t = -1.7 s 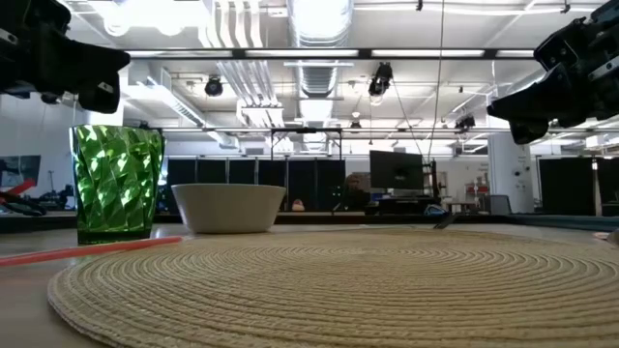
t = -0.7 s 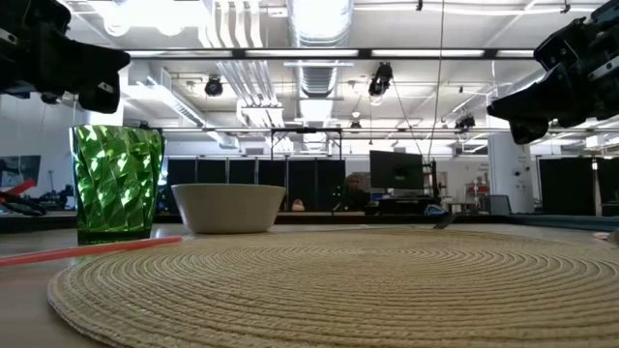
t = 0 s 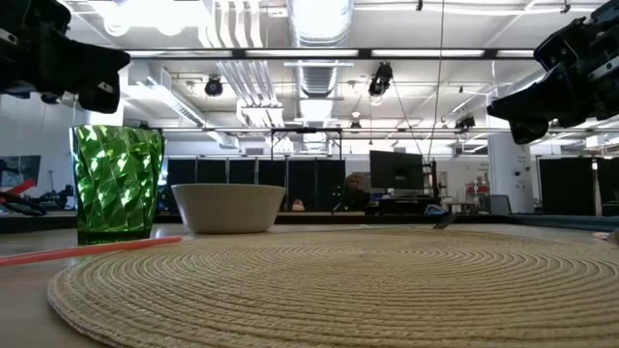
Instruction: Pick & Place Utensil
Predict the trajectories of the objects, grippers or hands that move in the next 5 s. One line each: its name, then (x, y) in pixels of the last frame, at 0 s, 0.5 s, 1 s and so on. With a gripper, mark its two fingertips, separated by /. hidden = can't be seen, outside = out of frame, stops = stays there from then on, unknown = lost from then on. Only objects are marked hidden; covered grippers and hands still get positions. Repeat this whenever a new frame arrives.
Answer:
robot's left gripper: (123, 64)/(122, 64) (123, 64)/(122, 64) (123, 64)/(123, 64) (123, 64)/(123, 64) (122, 64)/(122, 64) (123, 64)/(123, 64) (123, 64)/(123, 64) (123, 64)/(123, 64) (124, 56)/(124, 56) (126, 55)/(126, 55) (137, 53)/(127, 43)

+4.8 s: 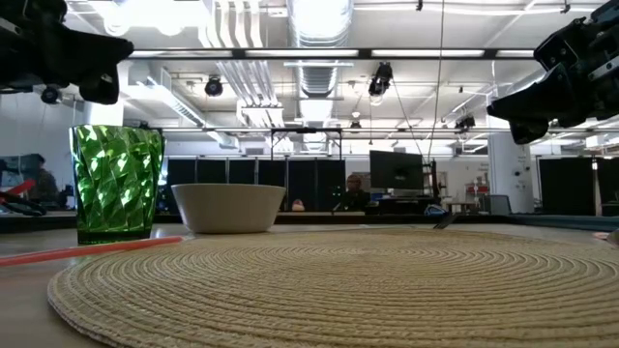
green textured cup: (117, 184) (117, 184) (117, 184) (117, 184) (117, 184) (117, 184) (117, 184) (117, 184) (117, 184) (114, 183) (138, 149)
robot's left gripper: (129, 52)/(126, 50) (142, 28)/(130, 9) (160, 35)/(159, 21) (146, 45)/(150, 31) (136, 73)/(144, 60) (130, 100)/(139, 88) (132, 110)/(137, 100) (131, 132)/(131, 127) (131, 149)/(131, 147) (123, 157)/(122, 156) (141, 132)/(141, 132)

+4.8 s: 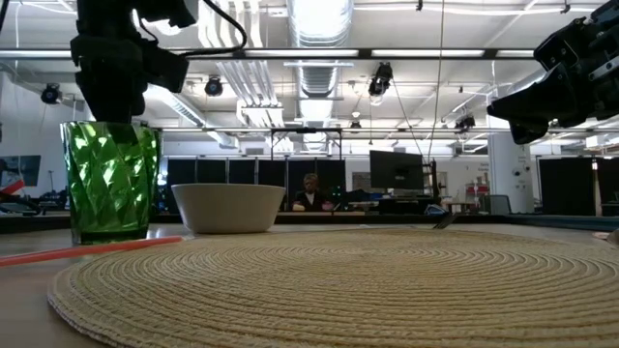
green textured cup: (110, 182) (181, 100) (216, 100) (251, 101) (255, 138) (251, 155) (246, 167) (242, 177) (243, 177) (252, 176) (251, 178)
robot's left gripper: (124, 151)/(124, 151) (177, 86)/(177, 86) (218, 52)/(218, 52) (236, 91)/(236, 90) (237, 121)/(238, 121) (233, 137)/(233, 137) (225, 148)/(226, 147) (221, 150)/(225, 148) (216, 151)/(228, 146) (244, 119)/(256, 107) (244, 115)/(255, 105)

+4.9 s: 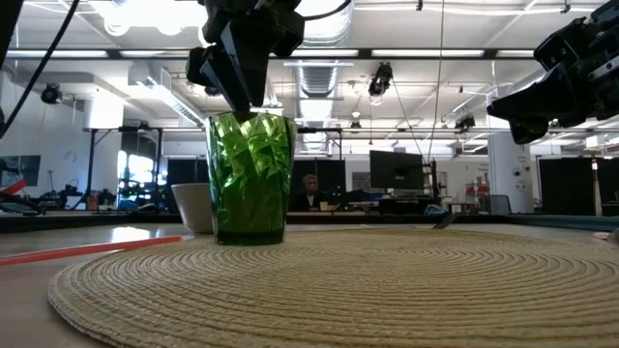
robot's left gripper: (243, 115)/(254, 104) (269, 86)/(278, 74) (302, 43)/(309, 30) outside outside outside outside (241, 24)/(245, 18) (227, 94)/(238, 92) (203, 134)/(219, 130) (196, 145)/(212, 139)
robot's right gripper: (492, 108)/(489, 110) (492, 108)/(489, 110) (492, 107)/(489, 110) (489, 95)/(487, 99) (488, 54)/(485, 60) (493, 25)/(482, 43) outside/(467, 14) (446, 37)/(444, 48) (445, 30)/(443, 40) (454, 50)/(451, 59) (459, 57)/(456, 65)

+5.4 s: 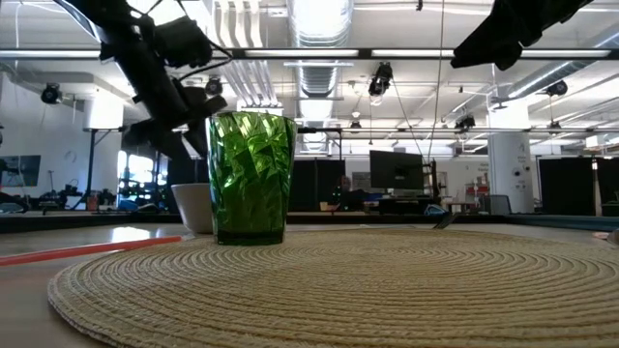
white bowl: (228, 208) (228, 208) (228, 208) (231, 207) (249, 166) (283, 72) (313, 13) (339, 2) hidden (407, 1) (395, 14)
robot's left gripper: (193, 165)/(210, 161) (193, 182)/(210, 178) (191, 195)/(207, 193) (199, 198)/(200, 197) (219, 158)/(219, 158) (252, 76)/(252, 76) (281, 17)/(281, 17) outside outside outside (307, 20)/(308, 20)
robot's right gripper: (455, 56)/(452, 65) (454, 61)/(451, 69) (453, 62)/(450, 70) (453, 62)/(450, 70) (453, 62)/(451, 71) (454, 64)/(452, 72) (457, 68)/(455, 76) (478, 94)/(475, 99) (481, 96)/(478, 102) (484, 99)/(481, 105) (485, 100)/(482, 105)

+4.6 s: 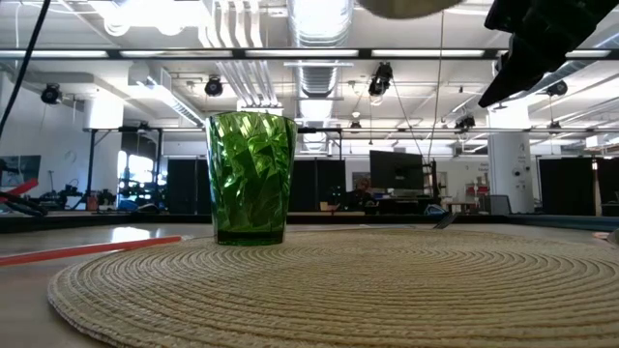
white bowl: (407, 1) (392, 18) (406, 44) (430, 79) (436, 120) (433, 165) (426, 178) (417, 182) (409, 187) stops
robot's left gripper: outside (289, 31)/(289, 31) (283, 59)/(283, 59) (290, 100)/(290, 100) (290, 143)/(291, 142) (293, 154)/(294, 154) (286, 155)/(287, 155) (280, 158)/(287, 156) (271, 159)/(297, 152) (268, 117)/(296, 105) (290, 40)/(314, 16)

